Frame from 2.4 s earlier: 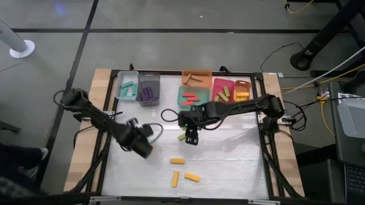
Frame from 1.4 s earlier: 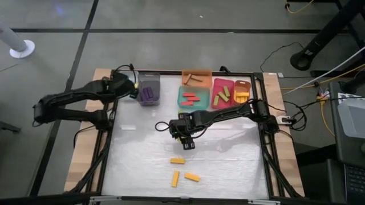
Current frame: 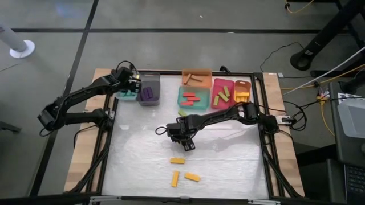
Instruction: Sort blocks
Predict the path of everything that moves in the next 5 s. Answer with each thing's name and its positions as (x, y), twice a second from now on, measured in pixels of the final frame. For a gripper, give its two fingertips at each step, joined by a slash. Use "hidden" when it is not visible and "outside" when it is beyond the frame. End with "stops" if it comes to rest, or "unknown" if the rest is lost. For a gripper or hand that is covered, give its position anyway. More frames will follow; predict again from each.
robot's left gripper: (129, 85)/(134, 86) (140, 93)/(145, 94) (155, 89)/(158, 91) (159, 97)/(162, 100) (162, 107)/(164, 111) (179, 116)/(179, 121) (181, 136)/(180, 142) (175, 150)/(173, 157) (177, 158)/(175, 164) (177, 157)/(175, 163) (181, 149)/(181, 152)
robot's right gripper: (184, 141)/(182, 132) (185, 138)/(184, 135) (190, 128)/(188, 124) (196, 108)/(195, 104) (216, 91)/(217, 87) (223, 96)/(225, 92) (223, 96)/(225, 92) (221, 97)/(224, 90) (220, 99)/(223, 91) (221, 100)/(225, 92) (208, 106)/(211, 99)

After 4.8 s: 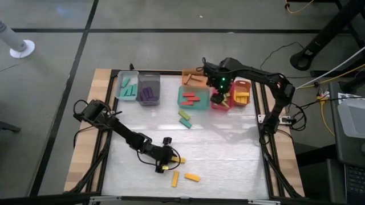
yellow block: (178, 160) hidden hidden hidden (191, 125) (193, 118) hidden hidden (244, 92) (243, 92) hidden
robot's left gripper: (177, 156)/(176, 160) (188, 135)/(189, 138) (194, 124)/(195, 127) (193, 120)/(193, 124) (192, 122)/(193, 126) (190, 116)/(192, 122) (187, 117)/(190, 125) (184, 133)/(186, 141) (179, 153)/(180, 161) (177, 167)/(176, 176) (184, 172)/(180, 181)
robot's right gripper: (219, 102)/(224, 95) (199, 117)/(203, 110) (194, 124)/(200, 118) (192, 128)/(197, 123) (193, 129)/(195, 127) (194, 123)/(195, 122) (227, 98)/(229, 96) (242, 90)/(245, 88) (240, 89)/(243, 87) (233, 95)/(236, 93) (226, 106)/(228, 103)

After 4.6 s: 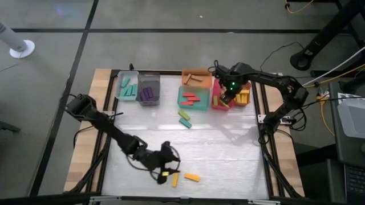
yellow block: (175, 179) (175, 179) (175, 179) (175, 179) (176, 178) (178, 174) (187, 157) (200, 129) (200, 129) (201, 128) (204, 126)
robot's left gripper: (180, 163)/(179, 173) (183, 172)/(178, 180) (177, 174)/(170, 178) (178, 176)/(171, 178) (177, 172)/(171, 177) (176, 171)/(174, 173) (185, 155)/(184, 158) (196, 130)/(196, 133) (197, 128)/(196, 131) (197, 128)/(197, 131) (200, 127)/(199, 129)
robot's right gripper: (231, 97)/(234, 95) (225, 109)/(227, 106) (224, 127)/(225, 124) (218, 137)/(219, 133) (214, 136)/(215, 133) (212, 136)/(213, 132) (216, 131)/(217, 127) (209, 129)/(209, 125) stops

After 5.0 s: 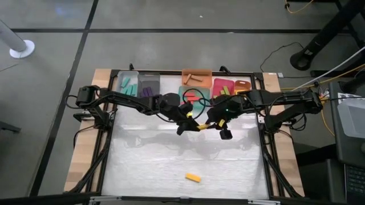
yellow block: (204, 126) (206, 125) (208, 124) (209, 123) hidden hidden hidden (238, 91) hidden hidden hidden
robot's left gripper: (200, 127)/(199, 129) (201, 126)/(201, 128) (202, 126)/(202, 126) (202, 126)/(203, 126) (203, 117)/(204, 121) (197, 112)/(198, 117) (191, 119)/(191, 125) (191, 121)/(190, 127) (190, 122)/(188, 128) (190, 122)/(188, 127) (188, 125)/(187, 127)
robot's right gripper: (207, 129)/(206, 125) (207, 129)/(205, 125) (207, 128)/(205, 123) (206, 125)/(205, 123) (212, 124)/(211, 121) (232, 102)/(232, 100) (240, 93)/(241, 91) (242, 93)/(243, 91) (242, 91)/(244, 87) (240, 92)/(243, 88) (232, 94)/(235, 90)

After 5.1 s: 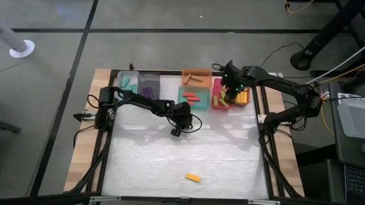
robot's left gripper: (189, 125)/(188, 128) (184, 110)/(184, 113) (144, 84)/(145, 87) (130, 84)/(133, 86) (129, 83)/(134, 86) (129, 83)/(134, 87) (129, 83)/(134, 87) (129, 83)/(134, 87) (129, 83)/(134, 87) (135, 88)/(140, 90) (134, 83)/(139, 87)
robot's right gripper: (229, 94)/(231, 90) (218, 111)/(219, 106) (203, 129)/(204, 124) (186, 132)/(188, 127) (183, 129)/(187, 121) (183, 120)/(189, 113) (185, 121)/(189, 116) (184, 123)/(186, 121) (193, 117)/(194, 113) (205, 97)/(207, 93) (221, 96)/(223, 93)

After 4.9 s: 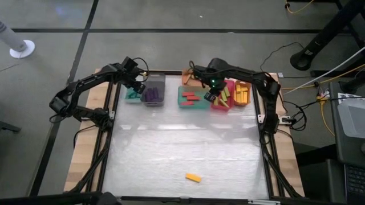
robot's left gripper: (135, 85)/(139, 88) (139, 83)/(144, 86) (171, 102)/(172, 107) (180, 133)/(178, 140) (181, 129)/(180, 136) (181, 129)/(180, 136) (180, 129)/(179, 136) (174, 125)/(172, 132) (135, 112)/(132, 119) (136, 112)/(135, 119) (140, 110)/(140, 117)
robot's right gripper: (217, 94)/(220, 91) (226, 99)/(228, 96) (224, 99)/(228, 93) (222, 103)/(227, 97) (210, 147)/(212, 138) (196, 181)/(197, 171) (194, 184)/(196, 175) (194, 181)/(196, 174) (196, 173)/(196, 170) (201, 148)/(202, 144) (228, 105)/(230, 101)

